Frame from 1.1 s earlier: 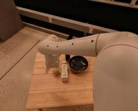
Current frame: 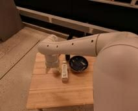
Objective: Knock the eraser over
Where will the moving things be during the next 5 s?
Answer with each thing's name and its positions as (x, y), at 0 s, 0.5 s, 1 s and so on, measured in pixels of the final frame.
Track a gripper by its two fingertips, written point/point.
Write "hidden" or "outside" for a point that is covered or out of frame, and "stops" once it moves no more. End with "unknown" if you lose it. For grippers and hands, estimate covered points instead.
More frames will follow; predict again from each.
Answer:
robot's right gripper: (48, 73)/(62, 72) (48, 73)/(61, 71) (53, 67)/(66, 64) (57, 64)/(69, 62) (59, 65)/(71, 63) (65, 63)/(77, 63) (67, 62)/(79, 63) (69, 63)/(80, 64) (68, 61)/(78, 61) (67, 58)/(77, 58) (67, 57)/(77, 56)

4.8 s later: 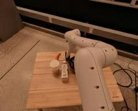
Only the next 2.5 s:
black eraser: (68, 56) (67, 56) (68, 56) (67, 56) (66, 55) (64, 52)
robot's right gripper: (67, 58)/(77, 57) (67, 56)/(76, 54) (68, 57)/(78, 56) (70, 56)/(79, 54) (69, 54)/(78, 52) (68, 53)/(77, 51)

